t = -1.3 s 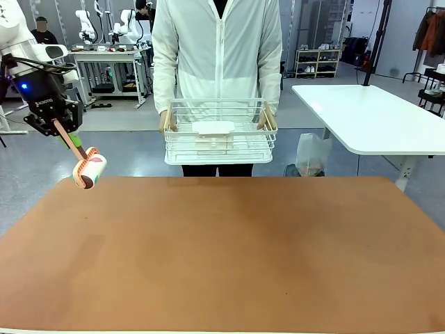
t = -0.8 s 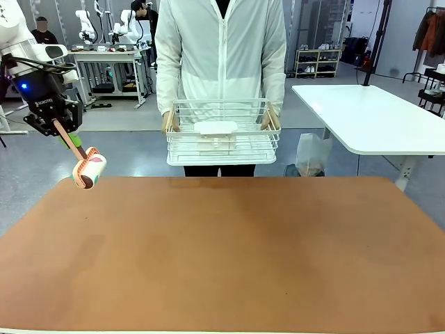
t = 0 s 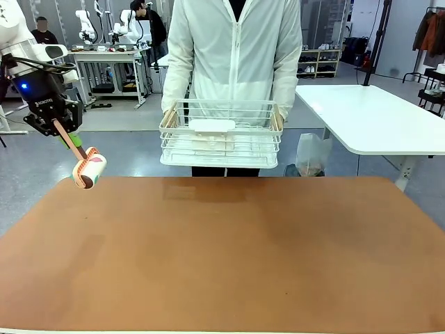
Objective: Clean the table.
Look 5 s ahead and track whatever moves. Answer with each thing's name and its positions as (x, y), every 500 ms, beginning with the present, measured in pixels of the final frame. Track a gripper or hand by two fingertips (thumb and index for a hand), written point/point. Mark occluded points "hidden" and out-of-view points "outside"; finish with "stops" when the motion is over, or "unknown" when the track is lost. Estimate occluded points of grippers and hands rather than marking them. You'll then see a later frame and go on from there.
white wire dish rack: (220, 136) (218, 157) (220, 181) (222, 191) stops
pink-handled lint roller: (84, 161) (84, 161) (84, 161) (84, 161) (84, 161) (84, 161) (84, 161) (86, 160) (88, 158) (92, 153) (98, 161)
human hand on the left: (175, 125)/(165, 129) (161, 148)/(153, 157) (155, 166)/(147, 175) (152, 171)/(143, 181) (164, 167)/(156, 175) (176, 163)/(169, 168) (188, 159)/(183, 162) (185, 160)/(181, 164) (183, 161)/(179, 165) (180, 162)/(176, 168) (183, 162)/(180, 168)
human hand on the right: (273, 127)/(280, 130) (276, 145)/(284, 153) (286, 164)/(296, 174) (293, 169)/(306, 176) (284, 166)/(293, 173) (274, 164)/(281, 169) (265, 161)/(268, 166) (255, 162)/(258, 168) (251, 162)/(253, 168) (261, 160)/(263, 165) (254, 162)/(257, 167)
robot's left gripper: (78, 146)/(71, 147) (78, 146)/(71, 147) (78, 146)/(71, 147) (78, 146)/(71, 147) (78, 146)/(71, 147) (78, 146)/(71, 147) (78, 146)/(71, 147) (78, 146)/(71, 147) (83, 144)/(76, 146) (88, 136)/(82, 140) (95, 149)/(91, 154)

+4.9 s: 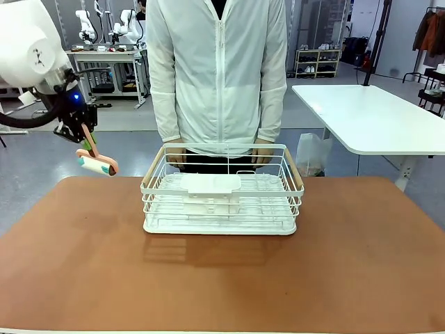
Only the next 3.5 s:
pink-handled lint roller: (95, 157) (107, 177) (113, 186) (113, 188) (112, 191) (112, 194) (112, 199) (112, 199)
robot's left gripper: (93, 145)/(89, 149) (102, 165)/(99, 170) (110, 175)/(108, 181) (110, 167)/(100, 187) (107, 172)/(94, 194) (103, 174)/(88, 195) stops

